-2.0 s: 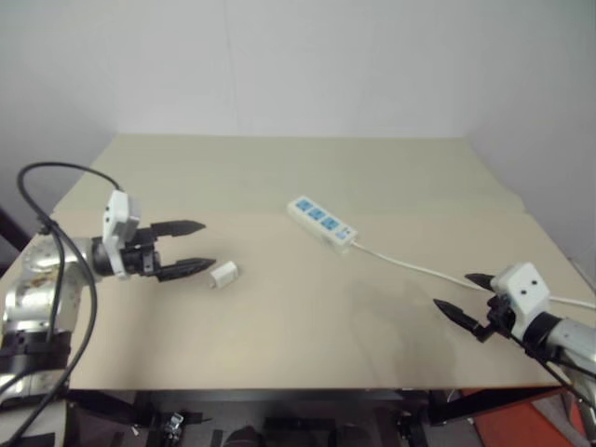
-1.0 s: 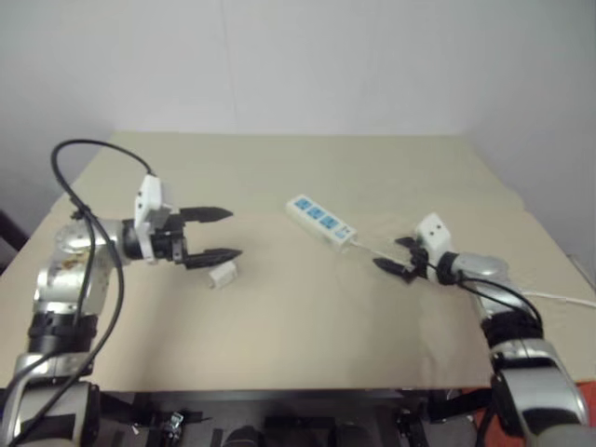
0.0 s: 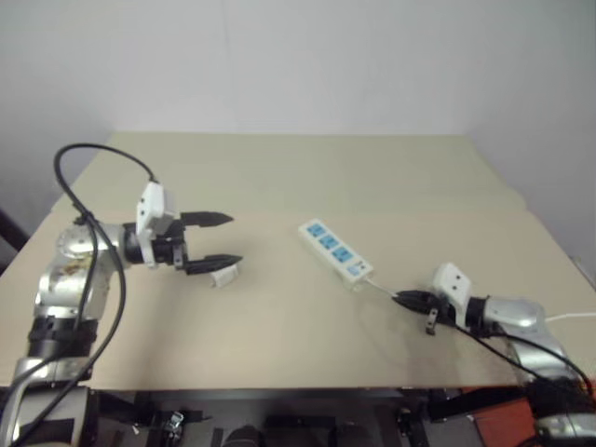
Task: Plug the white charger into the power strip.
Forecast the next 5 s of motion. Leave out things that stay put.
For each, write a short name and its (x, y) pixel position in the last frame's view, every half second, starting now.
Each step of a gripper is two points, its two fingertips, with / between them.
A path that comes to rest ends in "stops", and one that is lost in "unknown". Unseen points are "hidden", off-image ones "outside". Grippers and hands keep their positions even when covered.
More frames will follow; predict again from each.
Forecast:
white power strip with blue sockets: (336, 253) (336, 253) (336, 253) (336, 254) (333, 258) (340, 296) (313, 311) (303, 312) (301, 309) stops
white charger: (223, 275) (223, 275) (223, 275) (223, 275) (223, 275) (223, 275) (216, 276) (214, 277) (214, 277) (214, 277) (223, 258)
left gripper: (234, 219)/(243, 258) (235, 217)/(245, 255) (237, 218)/(247, 256) (237, 220)/(247, 257) (237, 217)/(248, 255) (251, 157)/(267, 194) (222, 208)/(253, 234) (209, 241)/(243, 263) (203, 263)/(236, 283) (206, 270)/(232, 287) (225, 253)/(241, 264)
right gripper: (395, 293)/(392, 298) (395, 280)/(377, 306) (376, 268)/(352, 288) (365, 266)/(340, 284) (363, 267)/(340, 284) (375, 292)/(365, 323) (349, 299)/(343, 335) (340, 299)/(334, 335) (338, 297)/(330, 333) stops

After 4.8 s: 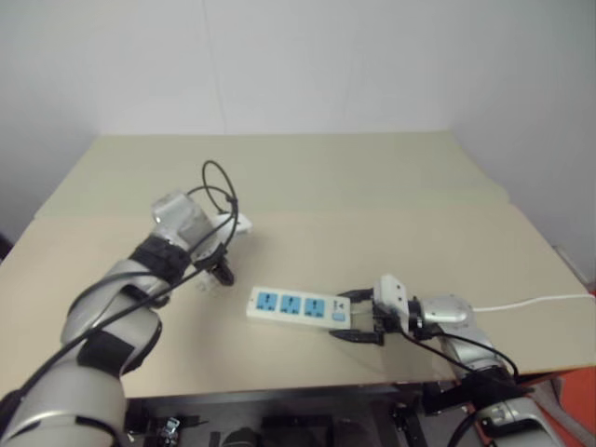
white charger: (214, 277) (235, 231) (274, 229) (308, 264) (321, 289) (321, 299) (318, 302) (312, 303) (307, 305) stops
left gripper: (213, 274)/(232, 285) (242, 221)/(254, 232) (286, 214)/(289, 225) (324, 248)/(322, 259) (339, 276)/(336, 289) (339, 288)/(335, 301) (334, 291)/(331, 304) (327, 292)/(324, 305) (320, 293)/(317, 308) (319, 294)/(317, 311) (312, 290)/(309, 315)

